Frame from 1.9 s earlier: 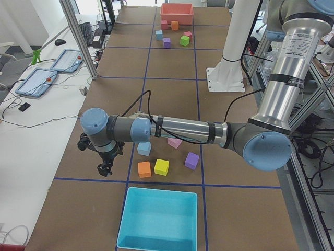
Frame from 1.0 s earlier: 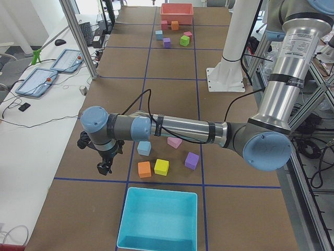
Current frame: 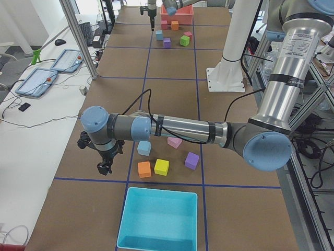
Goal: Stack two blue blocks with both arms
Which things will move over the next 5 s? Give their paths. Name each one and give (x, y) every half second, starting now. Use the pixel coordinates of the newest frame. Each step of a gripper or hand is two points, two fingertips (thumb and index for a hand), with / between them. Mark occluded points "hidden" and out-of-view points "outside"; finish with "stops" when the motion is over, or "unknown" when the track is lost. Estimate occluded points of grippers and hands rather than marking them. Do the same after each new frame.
light blue block: (159, 35) (159, 35) (159, 35) (159, 35) (159, 35) (159, 35) (159, 35) (159, 35) (158, 34) (153, 32) (153, 39)
robot's right gripper: (152, 31)/(151, 26) (155, 34)/(154, 28) (157, 35)/(156, 29) (157, 36)/(156, 30) (157, 36)/(156, 31) (158, 38)/(156, 32) (158, 39)/(157, 34) (158, 39)/(157, 36) (156, 36)/(155, 33) (149, 30)/(149, 26) (150, 42)/(151, 38)

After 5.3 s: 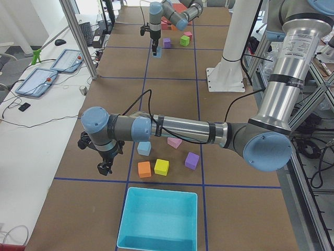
light blue block: (157, 52) (163, 68) (166, 75) stops
robot's left gripper: (110, 172)/(120, 154) (111, 173)/(121, 155) (111, 173)/(121, 155) (111, 173)/(121, 155) (111, 165)/(119, 148) (116, 155)/(123, 139) (125, 147)/(130, 133) (131, 146)/(135, 133) (134, 150)/(138, 137) (137, 153)/(141, 140) (140, 152)/(143, 139)
robot's right gripper: (154, 55)/(155, 51) (162, 74)/(163, 70) (164, 78)/(165, 73) (165, 79)/(166, 74) (153, 69)/(154, 62) (142, 40)/(143, 35) (143, 14)/(142, 9) (145, 2)/outside (147, 0)/outside stops

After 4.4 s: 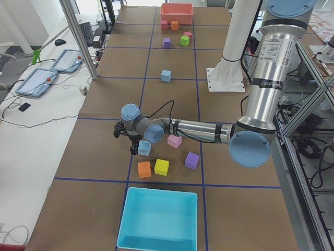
light blue block: (144, 148) (144, 148) (144, 148) (144, 148) (144, 147) (144, 146) (146, 131) (150, 105) (153, 79) (156, 72) (159, 69)
robot's left gripper: (136, 153)/(140, 140) (139, 152)/(143, 138) (141, 153)/(144, 140) (142, 154)/(146, 141) (143, 153)/(146, 142) (143, 152)/(146, 144) (142, 139)/(144, 131) (141, 103)/(142, 96) (152, 81)/(152, 74) (157, 69)/(156, 63) (160, 69)/(160, 63)

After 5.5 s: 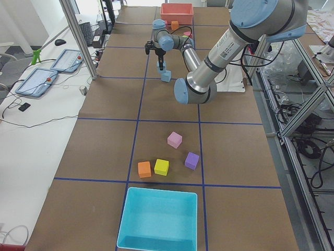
hand on the left: outside outside (306, 175)/(301, 182) (279, 105)/(275, 108) outside outside outside outside outside outside outside
robot's left gripper: (161, 70)/(161, 65) (162, 71)/(162, 66) (164, 72)/(164, 67) (164, 73)/(164, 68) (165, 73)/(165, 68) (165, 74)/(166, 66) (157, 68)/(159, 59) (140, 79)/(144, 68) (127, 116)/(134, 103) (118, 144)/(126, 128) (113, 162)/(122, 144)
robot's right gripper: outside outside outside outside outside outside outside outside (143, 1)/outside (143, 3)/outside (143, 7)/(142, 2)

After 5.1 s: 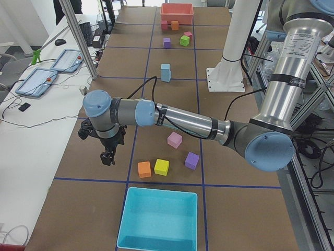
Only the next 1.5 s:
robot's left gripper: (113, 163)/(122, 145) (113, 165)/(122, 147) (112, 173)/(120, 155) (109, 178)/(118, 160)

